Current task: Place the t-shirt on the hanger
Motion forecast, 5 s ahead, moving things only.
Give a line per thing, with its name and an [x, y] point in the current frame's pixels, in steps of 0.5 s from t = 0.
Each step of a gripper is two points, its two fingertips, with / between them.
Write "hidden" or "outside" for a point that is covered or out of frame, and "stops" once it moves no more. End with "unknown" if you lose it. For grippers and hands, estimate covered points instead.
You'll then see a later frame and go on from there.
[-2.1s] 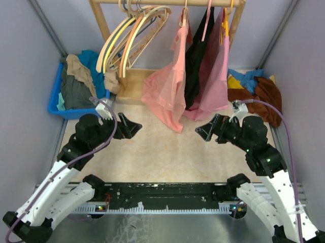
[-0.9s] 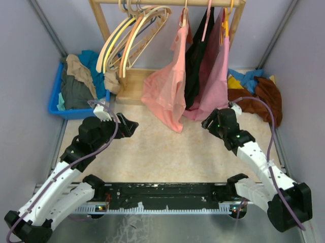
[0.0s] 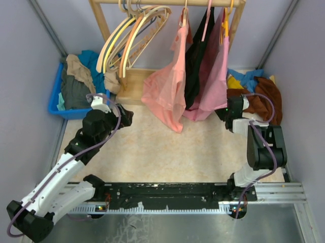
teal t-shirt: [93, 71] [93, 71] [93, 71] [93, 71] [93, 71] [95, 71] [96, 71] [96, 71] [96, 79] [95, 85] [100, 93]
robot's left gripper: [115, 115]/[132, 112] [113, 113]/[130, 110] [110, 113]/[127, 109] [97, 109]/[115, 103] [80, 95]/[96, 87] [88, 82]/[100, 76] [94, 75]/[102, 72] [96, 74]/[96, 74] [94, 79]/[94, 79] [89, 86]/[89, 86] [99, 87]/[99, 87]
robot's right gripper: [215, 108]/[216, 110] [216, 100]/[218, 103] [225, 97]/[227, 101] [229, 85]/[237, 94] [221, 104]/[230, 111] [213, 112]/[223, 118] [210, 118]/[220, 122] [209, 118]/[220, 122] [208, 118]/[218, 121] [206, 120]/[215, 122] [207, 116]/[215, 119]

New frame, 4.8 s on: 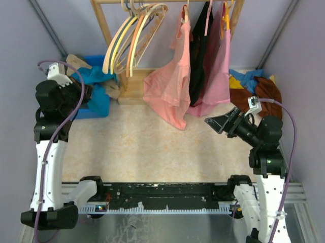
teal t-shirt: [95, 88] [108, 101] [121, 113] [135, 126] [148, 141] [160, 156] [164, 161] [164, 161] [163, 160] [163, 159] [162, 157]
robot's left gripper: [93, 85]/[93, 85] [103, 90]/[103, 90] [118, 105]/[118, 105] [158, 131]/[158, 131] [185, 166]/[185, 166] [175, 164]/[185, 170] [135, 134]/[146, 134] [127, 130]/[139, 130] [130, 123]/[142, 123] [136, 124]/[136, 124] [132, 117]/[132, 117]
robot's right gripper: [206, 118]/[215, 121] [208, 113]/[217, 114] [208, 108]/[217, 110] [205, 112]/[214, 115] [207, 112]/[218, 116] [200, 120]/[210, 124] [183, 131]/[193, 132] [184, 133]/[194, 134] [184, 134]/[194, 134] [183, 135]/[193, 135] [180, 137]/[188, 137]

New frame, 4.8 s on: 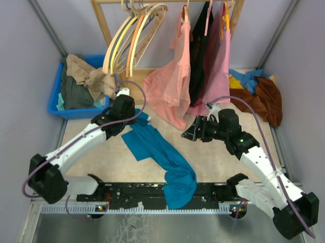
teal t-shirt: [162, 158] [161, 155] [159, 152] [157, 149] [155, 147] [153, 144] [151, 141] [150, 140] [149, 141] stops
robot's left gripper: [133, 116]/[133, 116] [134, 126]/[134, 126] [130, 135]/[130, 135] [129, 133]/[129, 133] [129, 129]/[129, 129] [133, 108]/[133, 108] [139, 95]/[139, 95] [144, 143]/[144, 143] [131, 146]/[131, 146] [129, 148]/[129, 148] [132, 148]/[132, 148]
robot's right gripper: [182, 135]/[192, 135] [169, 140]/[176, 139] [149, 136]/[156, 131] [137, 135]/[143, 130] [134, 130]/[135, 129] [144, 103]/[144, 103] [165, 102]/[165, 102] [170, 139]/[170, 139] [150, 132]/[150, 131] [158, 142]/[165, 138] [164, 158]/[173, 154]

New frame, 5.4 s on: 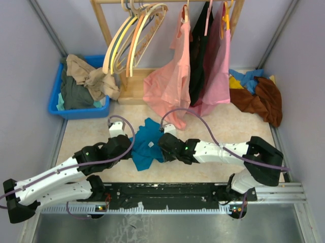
teal t-shirt: [147, 144] [149, 138] [150, 133] [151, 133] [152, 134] [152, 136] [153, 138] [154, 139] [154, 141] [155, 142] [156, 144]
robot's left gripper: [132, 147]/[132, 147] [132, 146]/[132, 146] [135, 120]/[135, 120] [121, 83]/[121, 83] [120, 54]/[120, 54] [134, 98]/[134, 98] [140, 151]/[140, 151] [138, 152]/[146, 152] [142, 152]/[146, 153] [146, 123]/[146, 123] [127, 77]/[127, 77]
robot's right gripper: [164, 155]/[169, 153] [169, 148]/[169, 148] [173, 121]/[173, 121] [189, 81]/[189, 81] [191, 54]/[191, 54] [187, 98]/[187, 98] [185, 145]/[185, 145] [180, 147]/[180, 147] [179, 148]/[179, 148] [183, 134]/[183, 134] [197, 70]/[197, 70]

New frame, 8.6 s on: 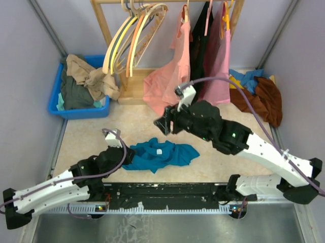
cream hanger: [145, 34] [146, 34] [146, 34] [148, 34] [148, 34] [149, 34] [149, 34] [154, 34] [161, 41] [168, 58] [177, 90]
robot's left gripper: [136, 150]/[136, 150] [142, 149]/[142, 149] [141, 148]/[141, 148] [140, 148]/[140, 148] [138, 146]/[138, 146] [137, 146]/[137, 146] [136, 145]/[136, 145] [136, 145]/[136, 145] [134, 144]/[134, 144] stops
robot's right gripper: [155, 121]/[164, 116] [129, 76]/[142, 73] [131, 67]/[140, 65] [140, 59]/[149, 58] [149, 50]/[155, 50] [150, 52]/[153, 52] [152, 51]/[153, 51] [155, 46]/[157, 46] [164, 57]/[165, 56] [171, 77]/[172, 76] [191, 105]/[193, 105]

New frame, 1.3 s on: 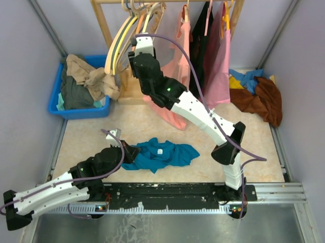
cream hanger: [147, 34] [148, 34] [149, 34] [149, 34] [152, 34] [158, 37] [164, 47] [173, 74] [183, 111] [185, 128] [185, 144]
robot's left gripper: [140, 148]/[140, 148] [139, 147]/[139, 147] [137, 146]/[137, 146] [136, 145]/[136, 145] [136, 145]/[136, 145] [135, 144]/[135, 144] [134, 144]/[134, 144] [133, 144]/[133, 144] [131, 142]/[131, 142] [131, 138]/[131, 138] [131, 135]/[131, 135]
robot's right gripper: [137, 61]/[146, 59] [145, 55]/[152, 54] [149, 50]/[154, 50] [151, 52]/[153, 52] [153, 48]/[154, 48] [159, 52]/[161, 51] [166, 64]/[168, 64] [180, 91]/[181, 90] [198, 130]/[199, 129] [204, 157]/[205, 157] [208, 166]/[208, 165]

